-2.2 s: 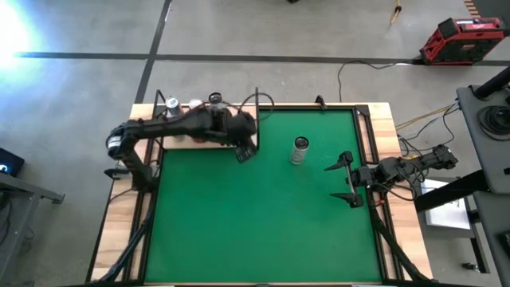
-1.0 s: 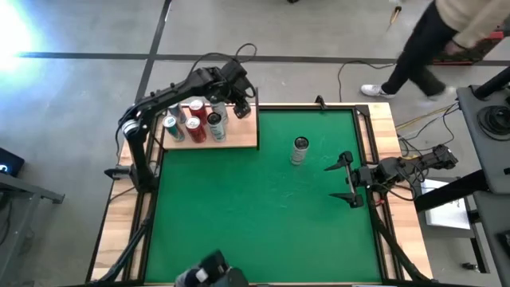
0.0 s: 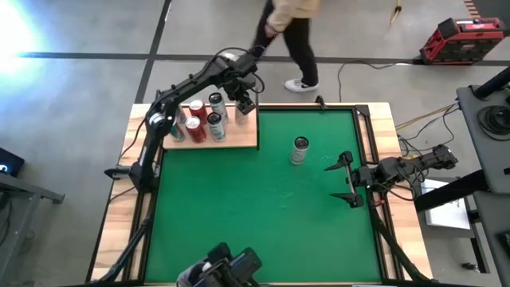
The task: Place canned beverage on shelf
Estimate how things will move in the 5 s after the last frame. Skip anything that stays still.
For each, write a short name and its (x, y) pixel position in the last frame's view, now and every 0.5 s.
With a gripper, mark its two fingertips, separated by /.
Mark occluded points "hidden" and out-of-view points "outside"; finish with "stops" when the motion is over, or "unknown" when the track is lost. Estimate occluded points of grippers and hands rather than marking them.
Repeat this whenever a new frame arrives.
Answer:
robot's left gripper: (239, 99)/(246, 108) (238, 101)/(245, 109) (237, 99)/(245, 107) (236, 102)/(244, 109) (233, 102)/(242, 110) (233, 104)/(242, 112) (230, 103)/(240, 111) (224, 99)/(234, 107) (227, 99)/(237, 107) (233, 98)/(242, 106) (234, 99)/(243, 106)

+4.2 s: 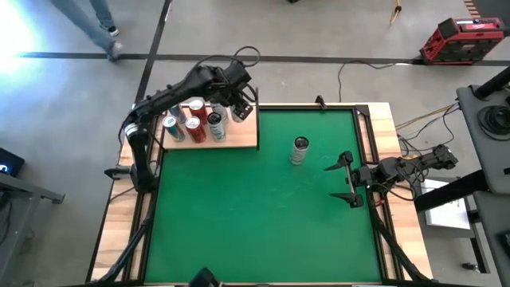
robot's left gripper: (232, 98)/(241, 106) (234, 98)/(243, 105) (234, 99)/(243, 107) (234, 101)/(243, 109) (234, 103)/(243, 111) (234, 101)/(244, 110) (235, 92)/(245, 102) (265, 116)/(273, 130) (281, 142)/(287, 158) (294, 145)/(299, 161) (293, 143)/(296, 159)

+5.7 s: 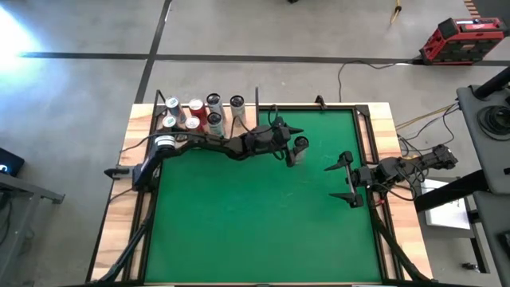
silver can with black top: (299, 151) (299, 152) (299, 153) (290, 153) (275, 152) (260, 152) (250, 147) (245, 140) (240, 132) stops
robot's left gripper: (304, 131)/(309, 145) (304, 134)/(309, 147) (302, 139)/(307, 152) (303, 143)/(307, 153) (295, 143)/(300, 153) (268, 139)/(275, 150) (240, 136)/(248, 145) (236, 128)/(246, 136) (236, 121)/(247, 127) stops

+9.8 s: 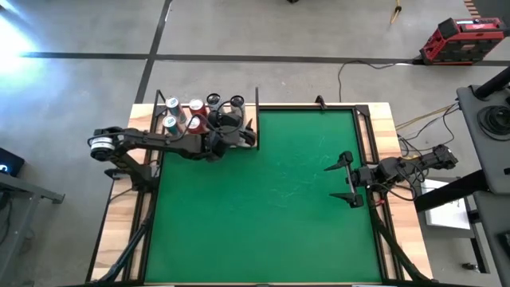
robot's left gripper: (235, 111)/(251, 118) (238, 115)/(254, 124) (240, 125)/(257, 132) (231, 127)/(248, 133) (232, 122)/(249, 127) (228, 120)/(246, 123) (229, 123)/(246, 127) (232, 126)/(244, 128) (231, 122)/(243, 126) stops

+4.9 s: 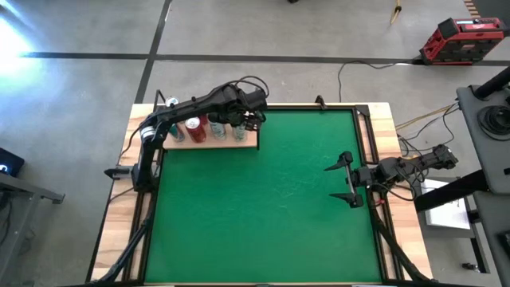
robot's left gripper: (231, 121)/(246, 125) (230, 125)/(248, 125) (231, 126)/(247, 121) (232, 126)/(244, 124) (233, 125)/(246, 125) (235, 125)/(248, 126) (233, 125)/(248, 126) (230, 125)/(249, 126) (209, 130)/(230, 133) (206, 144)/(222, 152) (224, 148)/(234, 160)

